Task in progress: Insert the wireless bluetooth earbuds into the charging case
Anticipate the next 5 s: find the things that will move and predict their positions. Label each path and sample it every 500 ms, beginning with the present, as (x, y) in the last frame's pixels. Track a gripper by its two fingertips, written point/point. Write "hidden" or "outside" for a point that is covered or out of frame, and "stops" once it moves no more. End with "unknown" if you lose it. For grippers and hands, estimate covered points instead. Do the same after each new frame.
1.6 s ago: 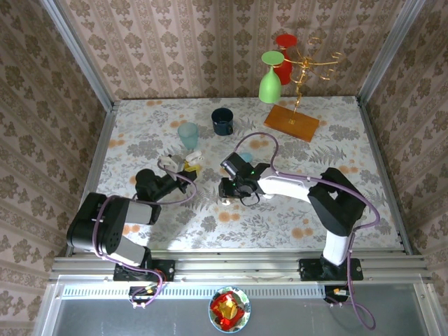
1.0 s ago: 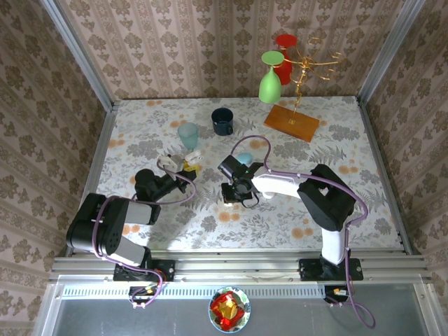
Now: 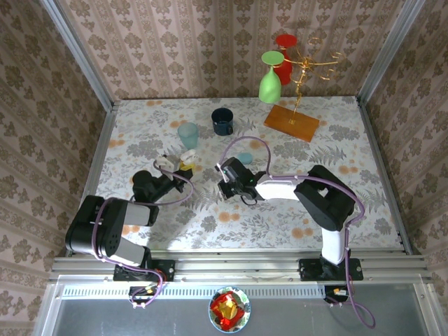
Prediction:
white wireless earbud: (225, 197) (226, 198) (227, 199) (227, 200) (231, 202) (242, 206) (253, 210) (255, 211) (255, 211) hidden (251, 213)
robot's right gripper: (222, 186)/(223, 185) (218, 192)/(226, 188) (229, 187)/(238, 186) (226, 196)/(233, 196) (232, 197)/(236, 197) (255, 202)/(260, 201) (252, 204)/(261, 202) (248, 201)/(258, 201) (247, 207)/(259, 206) (243, 217)/(255, 216) (244, 206)/(253, 204)

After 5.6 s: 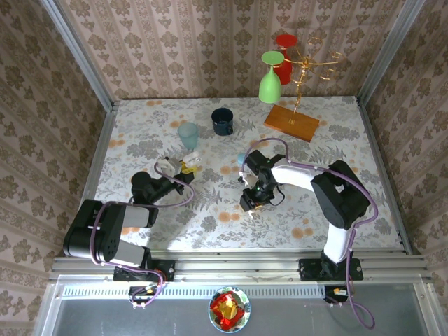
white earbud charging case: (192, 160) (193, 160) (193, 161) (194, 161) (195, 162) (208, 169) (221, 176) (231, 179) (234, 179) (210, 163) (201, 159)
white wireless earbud: (251, 213) (251, 216) (251, 216) (251, 214) (251, 211) (246, 190) (240, 174) (235, 171) (233, 151) (237, 139) (239, 138)
robot's left gripper: (193, 163)/(196, 166) (194, 164)/(196, 167) (194, 164)/(197, 167) (194, 164)/(197, 167) (194, 164)/(197, 168) (208, 172)/(210, 175) (225, 181)/(226, 185) (234, 182)/(235, 186) (236, 181)/(237, 184) (214, 168)/(216, 172) (201, 164)/(204, 167)
robot's right gripper: (245, 210)/(252, 208) (248, 213)/(254, 211) (250, 213)/(254, 212) (250, 212)/(253, 211) (251, 211)/(253, 210) (253, 181)/(254, 181) (242, 168)/(243, 167) (237, 169)/(239, 167) (236, 170)/(238, 169) (243, 154)/(257, 149) (246, 139)/(258, 142)

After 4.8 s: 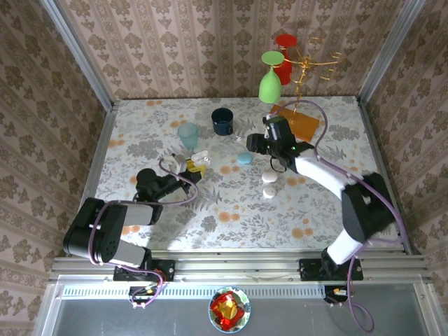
white earbud charging case: (201, 158) (200, 160) (200, 161) (201, 162) (201, 162) (201, 162) (202, 164) (206, 166) (208, 165) stops
white wireless earbud: (239, 138) hidden hidden (234, 138) (234, 139) (235, 146) (236, 152) hidden (215, 162) (211, 163) hidden
robot's left gripper: (202, 163)/(204, 166) (201, 164)/(204, 167) (201, 165)/(204, 168) (202, 166)/(204, 169) (202, 166)/(204, 169) (202, 166)/(204, 170) (202, 168)/(205, 171) (207, 170)/(209, 173) (210, 168)/(212, 172) stops
robot's right gripper: (250, 140)/(264, 141) (239, 136)/(248, 140) (237, 135)/(242, 139) (236, 135)/(241, 138) (237, 135)/(240, 137) (237, 139)/(240, 140) (239, 145)/(242, 146) (228, 144)/(232, 143) (220, 152)/(224, 150) (212, 159)/(216, 156) (208, 166)/(211, 162)

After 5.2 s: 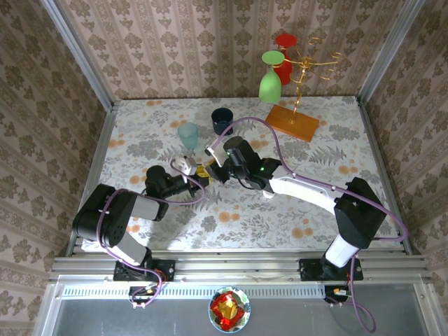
white earbud charging case: (211, 167) (211, 169) (212, 171) (214, 174) (213, 174) (214, 175) (217, 176) (219, 175) (226, 183) (229, 189) (230, 190)
robot's left gripper: (212, 169)/(214, 173) (212, 169)/(214, 173) (211, 173)/(213, 177) (215, 175)/(216, 179) (213, 174)/(215, 178) (216, 178)/(218, 182) (217, 179)/(218, 183) (210, 170)/(216, 189) (197, 171)/(209, 196) (197, 174)/(208, 199) (162, 161)/(184, 174)
robot's right gripper: (207, 167)/(210, 164) (205, 172)/(212, 164) (217, 154)/(228, 150) (212, 159)/(223, 156) (218, 174)/(227, 169) (221, 183)/(226, 172) (221, 182)/(223, 179) (223, 181)/(224, 178) (231, 185)/(233, 184) (232, 192)/(236, 191) (247, 165)/(263, 160)

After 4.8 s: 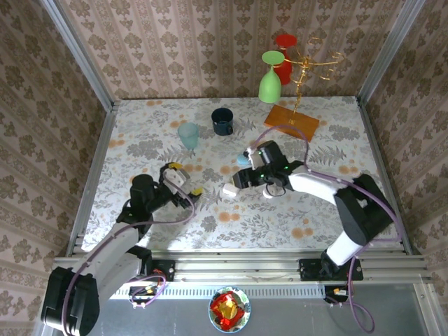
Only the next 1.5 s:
robot's left gripper: (183, 167)/(200, 186) (146, 167)/(170, 173) (141, 159)/(165, 162) (136, 159)/(160, 159)
robot's right gripper: (235, 180)/(247, 177) (283, 155)/(308, 151) (299, 157)/(323, 157) (298, 158)/(321, 157)

